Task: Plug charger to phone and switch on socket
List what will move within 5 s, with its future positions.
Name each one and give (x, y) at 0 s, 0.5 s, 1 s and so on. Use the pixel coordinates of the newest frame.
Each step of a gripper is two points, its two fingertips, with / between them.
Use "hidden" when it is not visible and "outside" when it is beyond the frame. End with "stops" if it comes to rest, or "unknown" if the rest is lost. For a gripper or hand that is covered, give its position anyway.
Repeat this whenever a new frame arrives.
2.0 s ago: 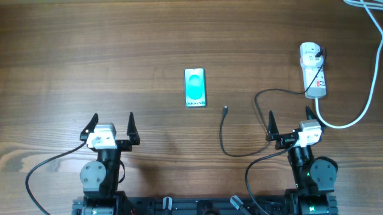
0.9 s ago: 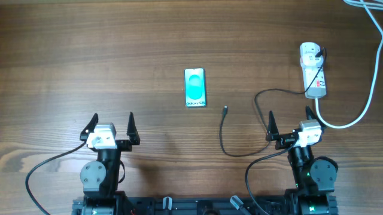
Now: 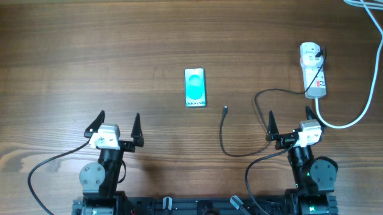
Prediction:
robot's left gripper: (105, 112)/(137, 115) (106, 103)/(141, 114) (98, 83)/(135, 93) (115, 104)/(147, 104) (140, 103)/(175, 101) (159, 102)/(191, 98) (158, 101)/(189, 95) (160, 95)/(189, 89) (169, 90)/(198, 84) (170, 95)/(198, 89) (174, 88)/(201, 82)

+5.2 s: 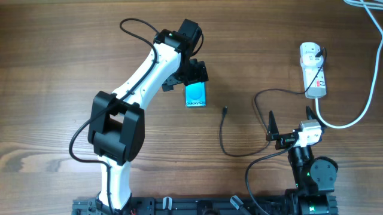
robot's left gripper: (174, 88)/(201, 82) (174, 87)/(202, 81) (175, 87)/(203, 81) (183, 86)/(210, 81) (183, 84)/(211, 79) (182, 81)/(210, 77) (183, 79)/(210, 77) (182, 83)/(209, 81) (182, 83)/(209, 81) (182, 81)/(209, 79) (178, 89)/(205, 87)

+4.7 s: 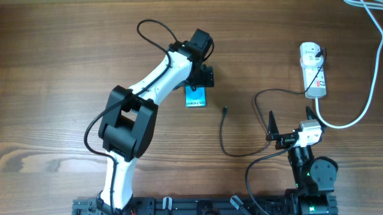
robot's left gripper: (180, 86)/(207, 84) (179, 87)/(206, 85) (180, 90)/(206, 88) (182, 89)/(207, 88) (184, 89)/(204, 88) (183, 81)/(205, 78) (191, 69)/(205, 52) (173, 77)/(201, 65) (183, 85)/(208, 76) (182, 91)/(207, 83) (185, 93)/(203, 89)

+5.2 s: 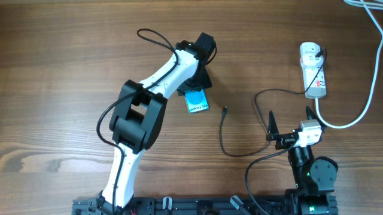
blue Galaxy phone: (195, 93) (199, 81) (197, 68) (190, 54) (188, 50) stops
robot's left gripper: (185, 93)/(203, 89) (188, 90)/(206, 81) (194, 64)/(199, 43) (188, 57)/(188, 35) stops
robot's right gripper: (271, 112)/(305, 107) (271, 112)/(305, 107) (271, 112)/(305, 107) (271, 112)/(305, 107) (271, 112)/(305, 107) (271, 112)/(305, 107) (271, 112)/(305, 107) (264, 115)/(289, 104) (261, 79)/(285, 76) (204, 80)/(236, 77) (173, 71)/(205, 62)

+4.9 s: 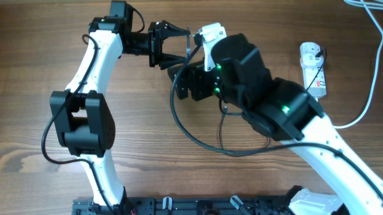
blue Galaxy phone: (188, 50) hidden hidden hidden hidden (190, 49) (188, 50) (188, 49) (182, 53) (164, 69) (162, 71)
robot's left gripper: (188, 58)/(188, 35) (188, 57)/(188, 35) (188, 58)/(188, 35) (188, 58)/(188, 35) (187, 61)/(187, 28) (187, 58)/(187, 32) (187, 53)/(187, 37) (187, 46)/(187, 45) (178, 47)/(178, 47) (154, 68)/(155, 68) (154, 70)/(154, 70)
robot's right gripper: (171, 70)/(203, 60) (174, 63)/(200, 58) (180, 51)/(195, 50) (185, 50)/(190, 50) (192, 47)/(193, 48) (198, 46)/(198, 47) (193, 50)/(193, 51) (193, 38)/(199, 59) (232, 59)/(265, 76) (220, 105)/(240, 108) (219, 116)/(229, 117)

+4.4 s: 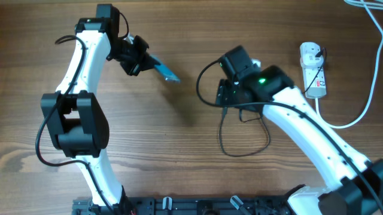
blue Galaxy phone: (164, 69) (162, 71) (161, 73) (159, 75) (159, 75) (159, 75) (167, 57) (179, 45) (199, 50) (204, 53) (204, 53)
black charger cable plug: (225, 111) hidden hidden hidden hidden hidden (215, 96) (216, 96) (209, 98) (215, 94) (213, 94)
robot's left gripper: (158, 67)/(158, 66) (154, 70)/(154, 70) (154, 70)/(154, 70) (154, 70)/(154, 70) (154, 70)/(154, 70) (154, 70)/(154, 70) (172, 56)/(172, 56) (179, 34)/(179, 34) (203, 46)/(204, 46) stops
robot's right gripper: (221, 97)/(244, 101) (219, 116)/(230, 117) (221, 116)/(228, 117) (221, 116)/(226, 116) (221, 116)/(226, 117) (223, 117)/(226, 118) (222, 117)/(222, 117) (219, 105)/(219, 105) (209, 107)/(209, 107) (215, 104)/(215, 104) (210, 103)/(211, 103)

